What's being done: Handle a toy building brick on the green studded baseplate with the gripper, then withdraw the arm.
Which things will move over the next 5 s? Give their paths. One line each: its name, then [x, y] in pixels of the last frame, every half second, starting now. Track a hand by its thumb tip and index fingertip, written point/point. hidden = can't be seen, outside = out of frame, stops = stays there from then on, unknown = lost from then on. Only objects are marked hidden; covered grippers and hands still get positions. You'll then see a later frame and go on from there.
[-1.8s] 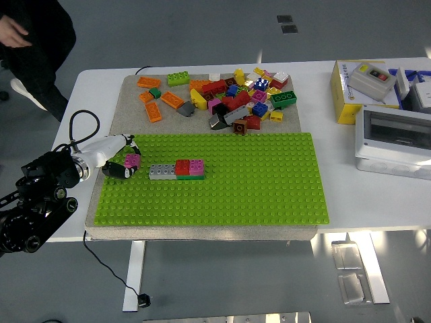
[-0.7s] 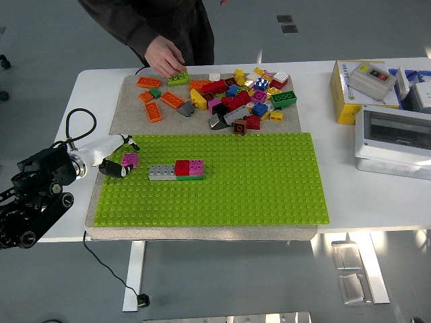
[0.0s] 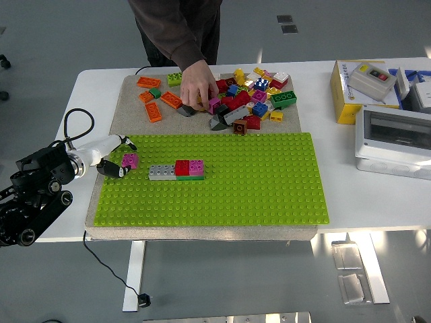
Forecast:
pink square brick: [130, 161] [130, 161] [130, 160] [130, 159] [130, 160] [128, 156] [136, 147] [151, 152] [159, 162] [163, 164] [166, 164]
pink square brick: [213, 106] [181, 50] [155, 77] [139, 87] [137, 81] [130, 84] [122, 99] [126, 136] hidden hidden hidden
white and black robot hand: [130, 167]/[136, 149] [127, 170]/[131, 153] [128, 166]/[132, 152] [129, 168]/[131, 152] [130, 168]/[132, 153] [129, 163]/[130, 148] [137, 155]/[137, 139] [152, 159]/[152, 144] [161, 169]/[161, 154] [164, 171]/[165, 156] [167, 172]/[168, 156]
human hand on the left: [216, 96]/[207, 108] [185, 38]/[191, 54] [161, 71]/[158, 85] [142, 81]/[135, 94] [142, 77]/[131, 87] [138, 81]/[124, 89] [128, 94]/[116, 105] [129, 128]/[119, 138] [127, 115]/[112, 126] outside [81, 20]/[78, 28]
human hand on the right: outside outside [222, 7]/[224, 9] [219, 5]/[221, 7] outside [220, 6]/[222, 8] [220, 7]/[222, 8] [217, 6]/[220, 8] [219, 8]/[222, 9] [216, 13]/[221, 15] outside

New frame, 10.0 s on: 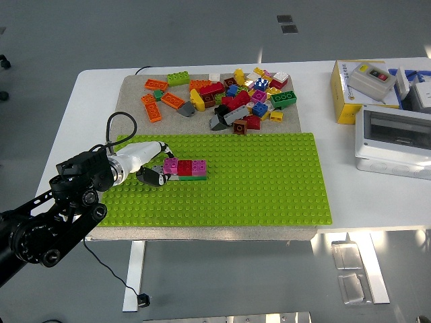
white and black robot hand: [170, 176]/[172, 157] [170, 173]/[175, 152] [166, 170]/[168, 147] [168, 176]/[170, 155] [170, 183]/[172, 162] [172, 186]/[173, 164] [173, 188]/[174, 166] [173, 182]/[174, 160] [162, 161]/[163, 140] [135, 145]/[136, 121] [124, 149]/[126, 122]

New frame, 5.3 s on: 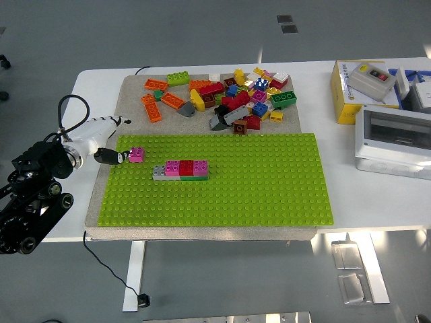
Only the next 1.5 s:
white and black robot hand: [131, 152]/[131, 122] [132, 158]/[134, 128] stops

